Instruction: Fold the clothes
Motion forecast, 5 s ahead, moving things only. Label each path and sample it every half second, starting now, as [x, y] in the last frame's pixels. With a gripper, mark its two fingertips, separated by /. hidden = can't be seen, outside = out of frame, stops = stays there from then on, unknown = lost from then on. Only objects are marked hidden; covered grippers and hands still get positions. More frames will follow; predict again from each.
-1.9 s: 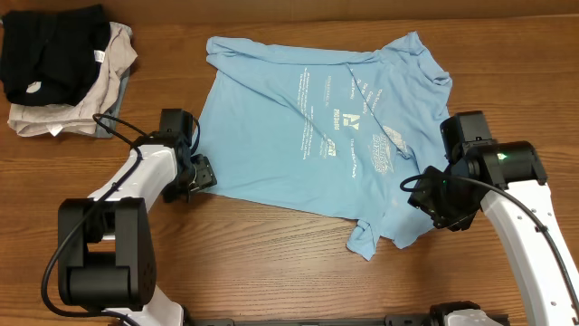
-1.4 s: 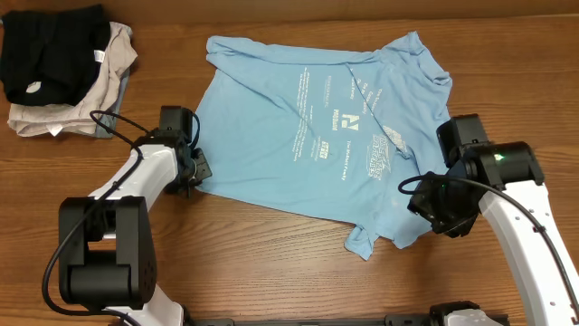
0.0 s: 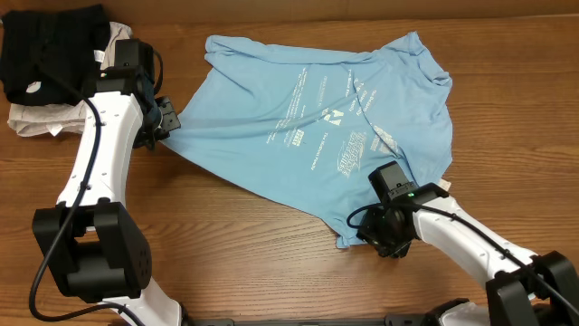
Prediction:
light blue t-shirt: [327, 129] [327, 129] [323, 130] [308, 133] [305, 129] [303, 123] [304, 122] [305, 122] [306, 122] [306, 122] [313, 126]
robot's left gripper: [158, 135]/[158, 135] [158, 136]/[158, 136] [157, 139]/[157, 139] [128, 147]/[128, 147] [138, 130]/[138, 130] [143, 115]/[143, 115] [130, 118]/[163, 102] [141, 148]/[182, 131] [149, 159]/[184, 145] stops
robot's right gripper: [360, 239]/[376, 248] [357, 235]/[374, 244] [379, 244]/[379, 244] [420, 230]/[421, 230] [414, 194]/[414, 194] [418, 158]/[418, 158] [404, 143]/[428, 153] [394, 164]/[431, 181] [400, 188]/[421, 199] [408, 186]/[429, 197] [445, 207]/[467, 227]

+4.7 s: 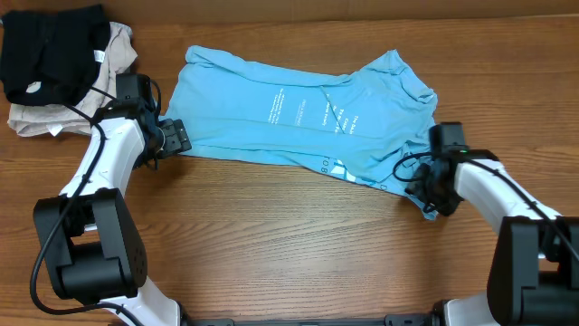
light blue t-shirt: [306, 122] [319, 129] [332, 136] [339, 140] stops
robot's left gripper: [148, 156]/[182, 142] [149, 162]/[185, 149] [169, 85]/[214, 81] [198, 62]/[237, 62] [206, 59]/[242, 61] [220, 53]/[235, 54] [214, 58]/[244, 61] [226, 57]/[226, 57] [217, 61]/[217, 61] [216, 67]/[216, 67] [213, 66]/[213, 66]
robot's right gripper: [415, 193]/[435, 206] [455, 209]/[479, 234] [474, 123]/[513, 150] [433, 111]/[475, 130] [432, 115]/[474, 134] [432, 111]/[474, 130] [432, 109]/[474, 127] [436, 75]/[473, 93] [410, 59]/[437, 71] [405, 84]/[422, 92] [414, 86]/[415, 86]

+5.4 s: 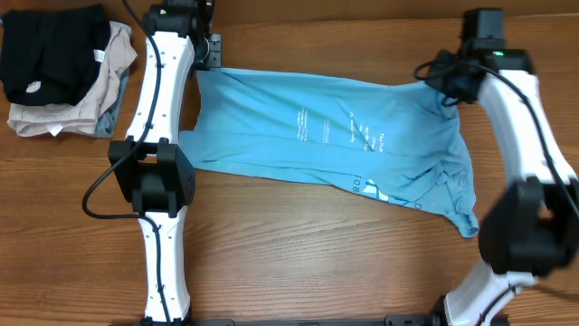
light blue t-shirt: [336, 139] [336, 148] [336, 158] [337, 164] [337, 164] [332, 161] [318, 154] [318, 153] [322, 154] stops
robot's left gripper: [203, 61]/[204, 61] [193, 93]/[193, 93] [174, 127]/[213, 132] [170, 130]/[207, 127] [186, 143]/[214, 141] [202, 144]/[202, 144] [162, 100]/[162, 100] [234, 103]/[237, 104] [275, 120]/[277, 121] [256, 92]/[289, 105] [239, 82]/[273, 93]
robot's right gripper: [439, 83]/[439, 83] [436, 155]/[436, 155] [415, 178]/[438, 191] [402, 150]/[436, 168] [401, 147]/[435, 164] [403, 139]/[437, 156] [401, 143]/[429, 159] [401, 142]/[430, 159] [407, 142]/[437, 159] [397, 166]/[429, 188] [384, 169]/[413, 193]

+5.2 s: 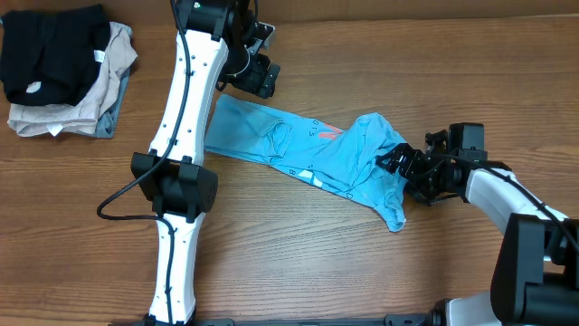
light blue t-shirt: [321, 155] [319, 154] [337, 155] [352, 154] [331, 146] [313, 147] [313, 147] [313, 147] [313, 147] [309, 127] [308, 123]
robot's left gripper: [238, 82]/[273, 93] [238, 82]/[273, 93] [227, 80]/[263, 90] [191, 78]/[230, 82] stops
robot's right gripper: [377, 163]/[402, 186] [368, 167]/[378, 176] [405, 173]/[405, 173] [447, 136]/[447, 136] [331, 121]/[332, 121] [255, 154]/[288, 153] [328, 119]/[356, 125] [323, 136]/[342, 141] [332, 126]/[332, 126] [314, 72]/[314, 72] [300, 98]/[337, 105]

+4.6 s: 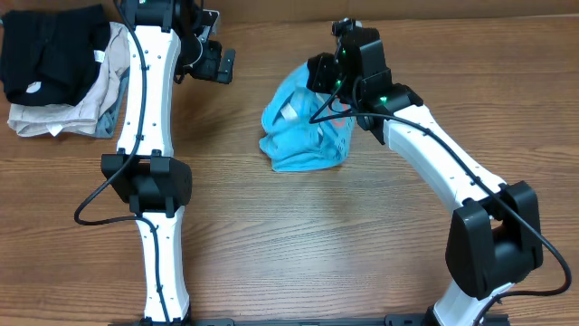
light blue t-shirt: [308, 122] [308, 123] [308, 123] [308, 124] [314, 131] [315, 132] [315, 133] [316, 133] [313, 127] [268, 92] [170, 23]
robot's left gripper: [189, 73]/[231, 78] [191, 76]/[232, 81] [191, 74]/[233, 79] [191, 75]/[233, 79] [194, 84]/[235, 87] [221, 108]/[256, 108] [275, 130]/[310, 135] [261, 142]/[298, 146] [286, 131]/[288, 131] [247, 75]/[249, 74] [156, 4]/[157, 3]
robot's right gripper: [312, 63]/[312, 63] [300, 108]/[337, 115] [297, 135]/[315, 134] [326, 142]/[326, 142] [336, 186]/[336, 186] [327, 144]/[371, 150] [397, 119]/[438, 139] stops

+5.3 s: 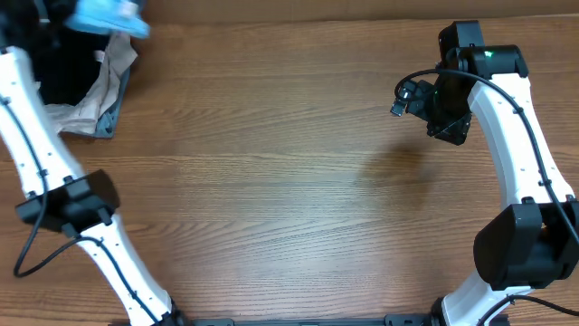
light blue t-shirt: [104, 9] [61, 1] [54, 29] [52, 45] stops
robot's left gripper: outside outside [40, 66]/[50, 51] outside/[30, 61] [85, 40]/[141, 37] [217, 75]/[264, 97] [237, 103]/[287, 117] [239, 83]/[287, 103] [209, 83]/[256, 105] [164, 155]/[215, 170] [160, 186]/[210, 196]
robot's right gripper: [394, 116]/[435, 136] [394, 119]/[435, 139] [393, 119]/[434, 139] [393, 117]/[434, 137] [397, 102]/[437, 121] stops

